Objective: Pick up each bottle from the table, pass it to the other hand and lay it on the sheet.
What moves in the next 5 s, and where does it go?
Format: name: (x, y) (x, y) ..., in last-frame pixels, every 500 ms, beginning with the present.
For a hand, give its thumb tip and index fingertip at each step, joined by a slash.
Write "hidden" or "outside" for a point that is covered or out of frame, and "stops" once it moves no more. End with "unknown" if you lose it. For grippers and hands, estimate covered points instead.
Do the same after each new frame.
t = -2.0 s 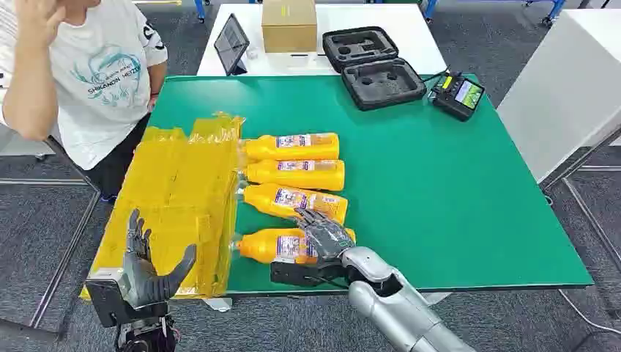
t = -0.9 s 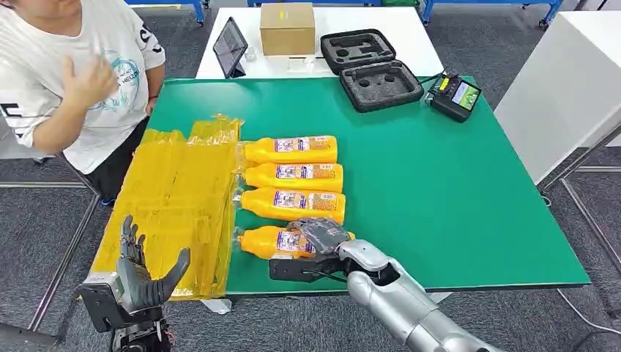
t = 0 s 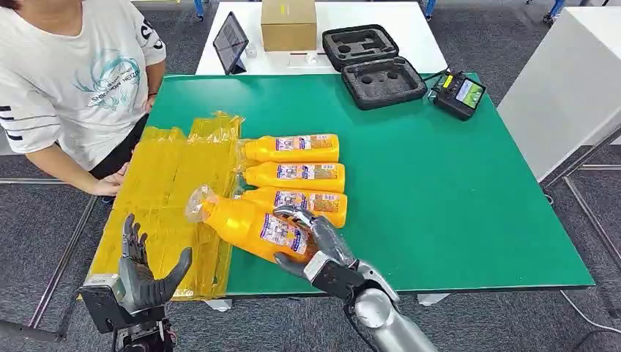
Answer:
orange detergent bottle: (256, 230) (266, 215) (292, 194) (271, 191) (236, 224) (227, 233) (215, 236) (217, 227) (212, 222) (204, 213) (196, 204)
left robot hand: (187, 250)/(131, 216) (190, 251)/(136, 216) (232, 278)/(234, 227) (250, 279)/(275, 241) (262, 266)/(251, 223) (242, 254)/(232, 204) (237, 253)/(235, 197) (246, 241)/(245, 199) (240, 233)/(232, 201) (222, 229)/(214, 192) (204, 225)/(195, 183)
right robot hand: (278, 257)/(276, 211) (284, 246)/(285, 199) (305, 224)/(315, 182) (282, 226)/(291, 182) (255, 256)/(258, 209) (250, 265)/(250, 219) (241, 269)/(239, 220) (240, 266)/(240, 212) (238, 269)/(235, 205) (235, 284)/(245, 203) (232, 299)/(255, 201)

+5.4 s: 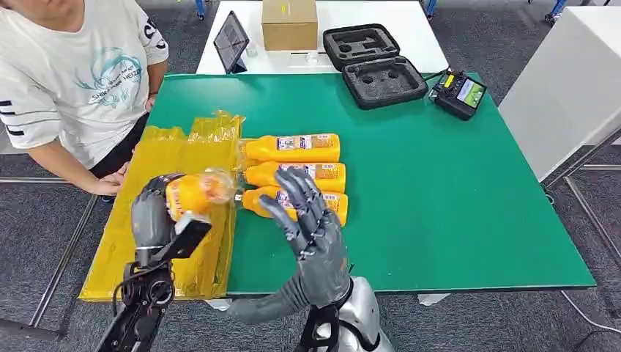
orange detergent bottle: (189, 196) (184, 203) (178, 206) (172, 205) (173, 209) (174, 214) (173, 214) (173, 214) (173, 214) (173, 214) (171, 200)
left robot hand: (190, 222)/(180, 176) (187, 225)/(187, 185) (182, 226)/(188, 188) (178, 225)/(185, 183) (185, 226)/(190, 180) (202, 209)/(206, 176) (184, 183)/(204, 169) (156, 170)/(159, 148) (104, 163)/(47, 139) (114, 165)/(23, 136) (120, 167)/(25, 137)
right robot hand: (229, 311)/(263, 199) (218, 283)/(247, 195) (213, 268)/(236, 194) (220, 272)/(240, 198) (226, 272)/(249, 198) (230, 271)/(250, 198) (233, 271)/(254, 200) (236, 271)/(251, 202) (305, 236)/(310, 184) (322, 218)/(338, 167) (319, 219)/(325, 171)
human hand (person's right) on the left: (126, 164)/(127, 173) (126, 164)/(127, 173) (126, 164)/(127, 173) (126, 164)/(127, 173) (127, 165)/(127, 174) (127, 167)/(127, 176) (127, 167)/(127, 176) (126, 168)/(126, 177) (125, 167)/(124, 176) (131, 173)/(128, 188) (151, 190)/(145, 210)

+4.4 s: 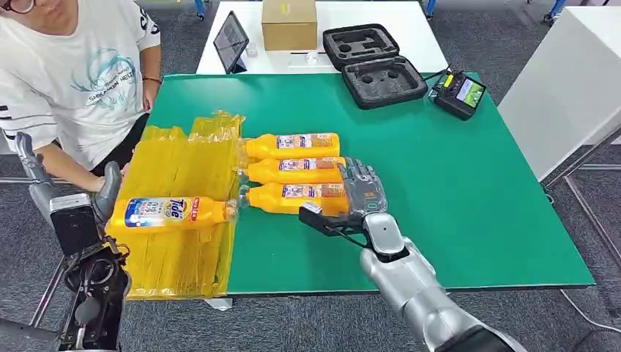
orange detergent bottle: (173, 214) (172, 214) (170, 143) (171, 114) stops
orange detergent bottle: (297, 198) (298, 200) (299, 200) (301, 201) (303, 202) (292, 205) (267, 184) (273, 168) (254, 191) (221, 222) (218, 227)
left robot hand: (113, 164)/(22, 136) (119, 167)/(24, 137) (122, 167)/(30, 138) (122, 168)/(32, 141) (121, 169)/(31, 143) (121, 170)/(32, 146) (128, 197)/(80, 181) (157, 219)/(142, 206) (203, 227)/(191, 197) (243, 235)/(229, 184) (242, 238)/(230, 190)
right robot hand: (322, 218)/(341, 166) (320, 218)/(328, 168) (313, 222)/(314, 180) (313, 223)/(317, 186) (317, 222)/(328, 187) (312, 228)/(318, 193) (284, 225)/(297, 184) (280, 219)/(304, 179) (266, 242)/(288, 201) (240, 272)/(257, 226) (239, 275)/(256, 229)
human hand (person's right) on the left: (126, 165)/(124, 178) (151, 204)/(145, 227) (149, 133)/(145, 145) (141, 98)/(140, 106) (127, 87)/(130, 95) (119, 106)/(122, 114) (129, 161)/(125, 176) (129, 169)/(124, 187) stops

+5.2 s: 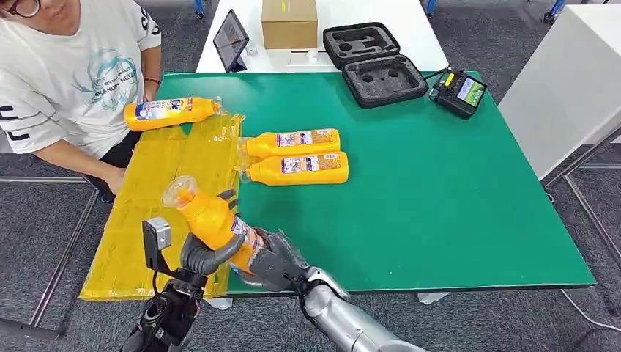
orange detergent bottle: (218, 228) (215, 224) (191, 206) (161, 190) (152, 191) (138, 202) (142, 208) (145, 212) (150, 216) (149, 220) (145, 213)
orange detergent bottle: (296, 169) (298, 172) (315, 191) (309, 244) (305, 245) stops
orange detergent bottle: (291, 144) (292, 145) (298, 157) (301, 186) (293, 198) stops
left robot hand: (242, 236)/(232, 192) (239, 233)/(224, 200) (219, 212)/(185, 188) (191, 199)/(142, 182) (174, 205)/(169, 164) (155, 216)/(158, 179) (157, 221)/(161, 186) (163, 228)/(167, 184) (164, 205)/(167, 173) (139, 181)/(137, 165) (119, 182)/(100, 165)
right robot hand: (239, 275)/(256, 229) (237, 272)/(255, 225) (235, 257)/(252, 193) (239, 261)/(253, 171) (236, 267)/(266, 165) (221, 256)/(266, 166) (222, 252)/(265, 165) (221, 251)/(262, 166) (221, 251)/(253, 169) (247, 252)/(258, 183) (277, 258)/(277, 203)
human hand (person's right) on the left: (128, 169)/(123, 187) (142, 163)/(137, 176) (245, 180)/(230, 201) (277, 215)/(274, 243) (255, 155)/(263, 182) (125, 10)/(136, 23) (103, 52)/(112, 66) (86, 100)/(94, 112) (89, 152)/(89, 165) (91, 201)/(83, 219) (98, 209)/(87, 228)
human hand (person's left) on the right: (145, 97)/(148, 106) (148, 99)/(156, 108) (213, 139)/(231, 148) (238, 178)/(258, 188) (220, 173)/(235, 177) (160, 73)/(173, 79) (165, 73)/(177, 77) (165, 75)/(180, 75) (156, 90)/(167, 90) (146, 101)/(153, 104) (144, 99)/(151, 102)

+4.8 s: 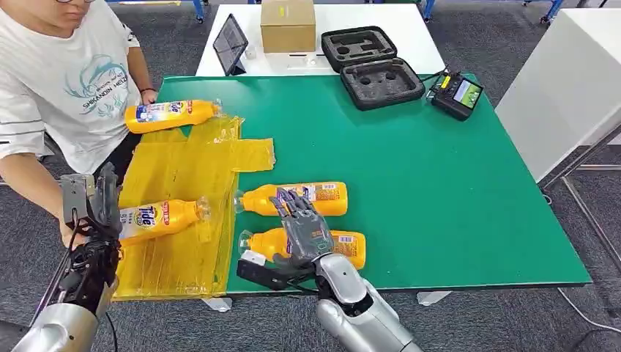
orange detergent bottle: (146, 221) (145, 198) (163, 155) (171, 137) stops
orange detergent bottle: (304, 247) (305, 246) (305, 243) (306, 239) (280, 228) (272, 194) (291, 198) (299, 200) (271, 206) (228, 218) (218, 224)
left robot hand: (114, 180)/(109, 165) (129, 186)/(83, 164) (121, 184)/(54, 157) (119, 184)/(43, 154) (124, 193)/(54, 166) (118, 207)/(54, 191) (181, 224)/(153, 195) (228, 238)/(221, 197) (241, 239)/(232, 186) (239, 231)/(228, 177) (238, 232)/(235, 186)
right robot hand: (274, 257)/(271, 198) (284, 262)/(290, 213) (289, 260)/(293, 214) (293, 257)/(295, 217) (280, 251)/(279, 211) (277, 228)/(289, 182) (289, 223)/(308, 182) (294, 222)/(315, 184) (273, 233)/(288, 191) (241, 248)/(246, 202) (232, 254)/(235, 206)
human hand (person's right) on the left: (87, 224)/(76, 245) (119, 180)/(109, 195) (126, 138)/(123, 152) (74, 59)/(81, 54) (32, 16)/(43, 0) (55, 39)/(67, 36) (97, 112)/(105, 117) (121, 157)/(128, 165) stops

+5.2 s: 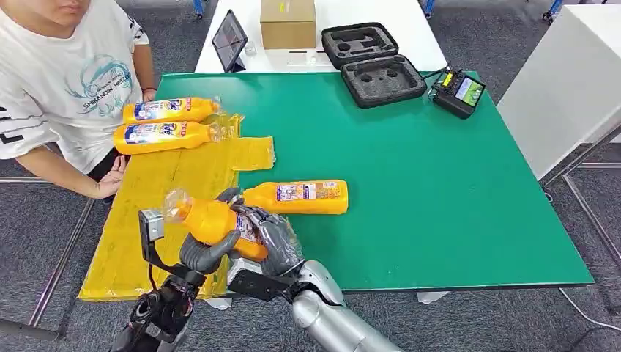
orange detergent bottle: (217, 226) (209, 224) (206, 220) (185, 201) (151, 190) (141, 195) (139, 203) (139, 209) (155, 214) stops
left robot hand: (237, 232)/(237, 191) (230, 229)/(227, 199) (233, 224)/(217, 194) (214, 201)/(189, 175) (158, 211)/(150, 164) (154, 221)/(150, 172) (164, 229)/(161, 184) (172, 233)/(168, 191) (186, 232)/(188, 187) (199, 223)/(198, 178) (194, 200)/(190, 170)
right robot hand: (231, 256)/(234, 207) (221, 255)/(217, 200) (211, 266)/(210, 193) (222, 271)/(226, 181) (237, 306)/(241, 180) (253, 283)/(259, 173) (269, 244)/(278, 164) (279, 221)/(290, 159) (281, 221)/(292, 159) (283, 222)/(294, 162) (286, 225)/(298, 166)
human hand (person's right) on the left: (119, 158)/(126, 166) (119, 158)/(126, 166) (119, 158)/(126, 166) (119, 158)/(126, 166) (120, 157)/(126, 166) (121, 157)/(127, 165) (121, 157)/(128, 164) (121, 157)/(128, 163) (123, 157)/(128, 163) (126, 165)/(128, 175) (133, 186)/(127, 203)

